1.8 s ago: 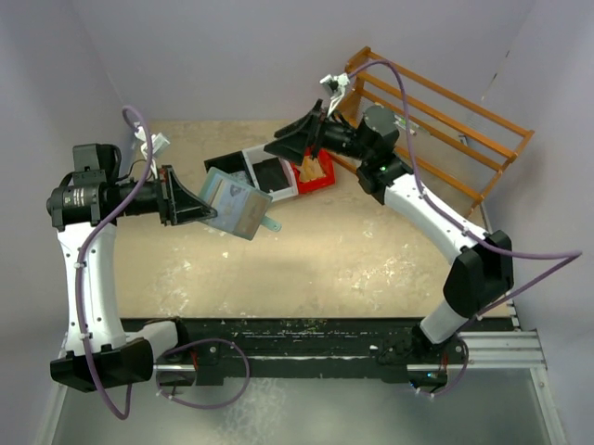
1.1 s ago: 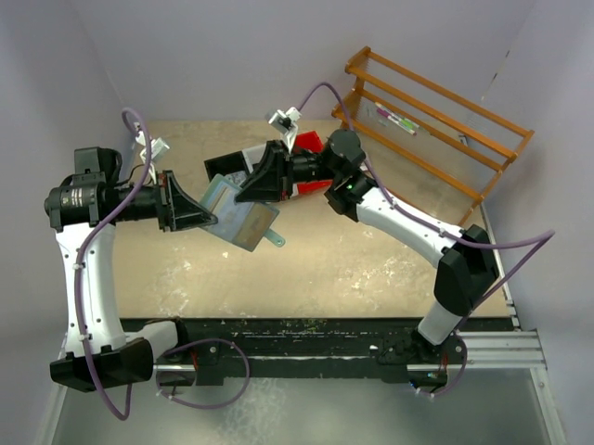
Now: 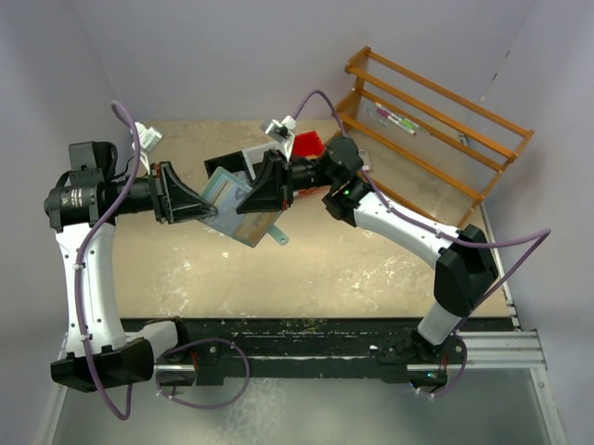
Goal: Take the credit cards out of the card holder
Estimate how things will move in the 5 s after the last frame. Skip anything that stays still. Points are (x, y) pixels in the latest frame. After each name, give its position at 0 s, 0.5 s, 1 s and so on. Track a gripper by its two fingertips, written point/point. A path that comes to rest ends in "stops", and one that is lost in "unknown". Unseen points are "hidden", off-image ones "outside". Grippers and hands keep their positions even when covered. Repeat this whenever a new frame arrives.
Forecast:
teal card holder: (239, 208) (238, 209) (239, 210) (229, 207) (233, 211) (238, 217) (238, 222) (235, 217) (231, 204) (228, 195) (230, 193)
orange credit card: (258, 222) (258, 223) (260, 224) (226, 207) (228, 212) (230, 217) (228, 221) (226, 217) (225, 204) (224, 194) (224, 191)
robot's left gripper: (217, 205)/(217, 207) (216, 199)/(217, 203) (217, 201)/(217, 202) (211, 198)/(212, 199) (214, 203)/(214, 204) (219, 208)/(219, 208) (218, 209)/(221, 214) (219, 216)/(220, 217) (218, 202)/(218, 202) (218, 192)/(218, 192) (219, 190)/(219, 190)
robot's right gripper: (236, 208)/(236, 208) (237, 211)/(237, 210) (238, 212)/(238, 212) (245, 224)/(234, 204) (246, 209)/(243, 194) (238, 208)/(238, 208) (234, 212)/(234, 212) (229, 210)/(230, 203) (284, 170)/(291, 169) (248, 200)/(251, 198) (234, 202)/(236, 202)

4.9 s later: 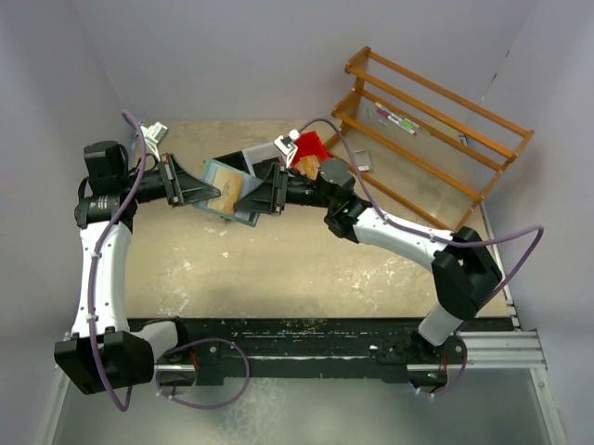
teal card holder: (230, 193) (229, 195) (227, 197) (226, 198) (226, 200) stops
orange credit card: (225, 191) (222, 192) (219, 194) (219, 196) (221, 198) (223, 201) (225, 204) (226, 203) (226, 203) (221, 201) (220, 202)
robot's left gripper: (219, 190)/(219, 189) (218, 189)/(218, 189) (221, 199)/(222, 197) (221, 199)/(222, 199) (222, 201)/(222, 200) (222, 202)/(222, 201) stops
robot's right gripper: (235, 204)/(237, 203) (231, 202)/(232, 202) (226, 206)/(226, 206) (228, 208)/(228, 208) (229, 211)/(229, 211) (231, 213)/(231, 213) (233, 217)/(233, 217) (236, 218)/(236, 218) (234, 210)/(234, 210) (232, 208)/(232, 209) (226, 209)/(226, 209)

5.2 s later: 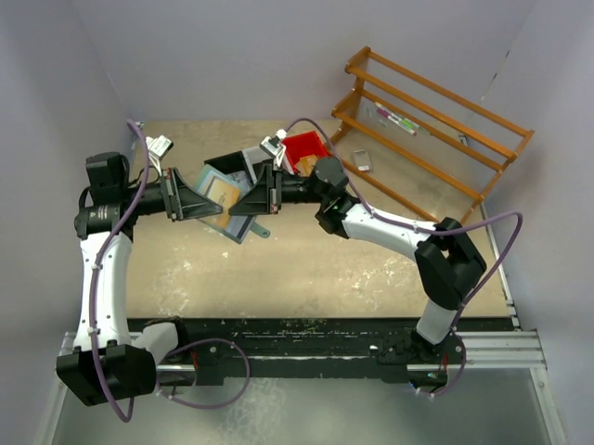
orange credit card: (221, 203) (224, 204) (224, 202) (224, 203) (224, 204) (223, 204) (222, 207) (221, 211) (223, 212) (225, 214) (228, 215)
robot's right gripper: (229, 211)/(229, 211) (234, 214)/(234, 214) (236, 207)/(235, 208) (237, 206)/(237, 206) (244, 207)/(243, 207) (239, 197)/(239, 197) (232, 199)/(232, 199) (234, 201)/(234, 202) (233, 207)/(233, 207) (234, 212)/(234, 212) (243, 212)/(243, 212)

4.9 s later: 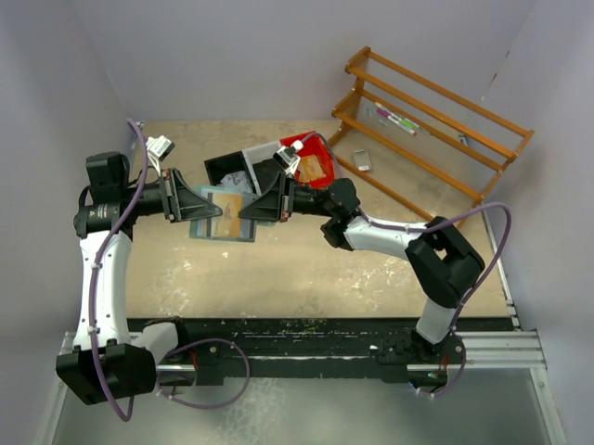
teal card holder: (224, 213) (224, 213) (226, 212) (226, 209) (225, 209) (225, 209) (225, 209) (225, 214) (228, 224) (237, 220) (240, 212)
orange credit card: (226, 215) (232, 214) (234, 213) (272, 197) (303, 142) (310, 166) (310, 169) (311, 170) hidden hidden hidden
robot's left gripper: (222, 208)/(221, 208) (222, 208)/(221, 208) (221, 206)/(222, 206) (220, 203)/(221, 202) (219, 202)/(220, 202) (219, 203)/(220, 203) (219, 203)/(219, 203) (219, 207)/(220, 207) (227, 223)/(228, 224) (229, 225)/(230, 228) (225, 203)/(232, 217)
robot's right gripper: (240, 212)/(240, 212) (245, 211)/(244, 211) (241, 209)/(241, 209) (280, 195)/(280, 195) (310, 139)/(311, 139) (317, 165)/(317, 165) (310, 166)/(318, 166) (293, 141)/(319, 133) (237, 220)/(237, 193) (233, 220)/(233, 219) (248, 194)/(248, 194)

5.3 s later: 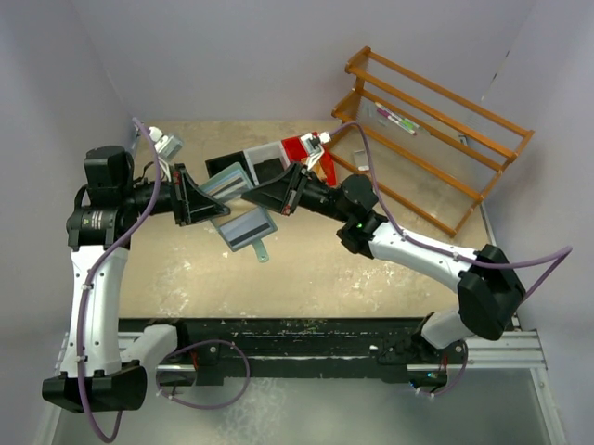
teal card holder: (238, 208) (240, 216) (239, 219) (245, 198) (250, 179) (248, 183) (245, 189) (247, 191) (252, 189) (248, 193) (242, 197)
robot's left gripper: (229, 205)/(230, 207) (233, 214)/(234, 214) (231, 212)/(235, 220) (233, 208)/(236, 219) (235, 203)/(236, 204) (233, 196)/(233, 197) (230, 212)/(231, 213) (232, 212)/(235, 215) (229, 207)/(230, 209) stops
robot's right gripper: (244, 191)/(244, 191) (233, 201)/(233, 193) (238, 205)/(238, 204) (259, 170)/(259, 170) (261, 169)/(261, 169) (266, 171)/(263, 168) (253, 192)/(253, 191) (254, 193)/(254, 193) (262, 191)/(261, 190) (256, 196)/(256, 196) (285, 191)/(290, 194)

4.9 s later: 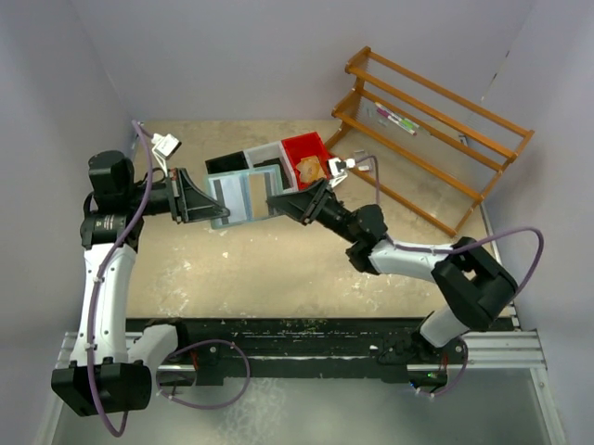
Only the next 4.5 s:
teal card holder: (245, 197) (233, 197) (239, 206) (240, 207) (235, 207) (232, 207) stops
robot's left gripper: (229, 207)/(229, 207) (222, 207)/(223, 207) (226, 215)/(227, 214) (227, 215)/(228, 215) (225, 216)/(226, 216) (228, 220)/(228, 220) stops
robot's right gripper: (269, 196)/(268, 197) (282, 172)/(294, 168) (237, 206)/(245, 201) (237, 208)/(240, 205) (233, 206)/(234, 206) (231, 204)/(230, 204) (231, 209)/(230, 209) stops

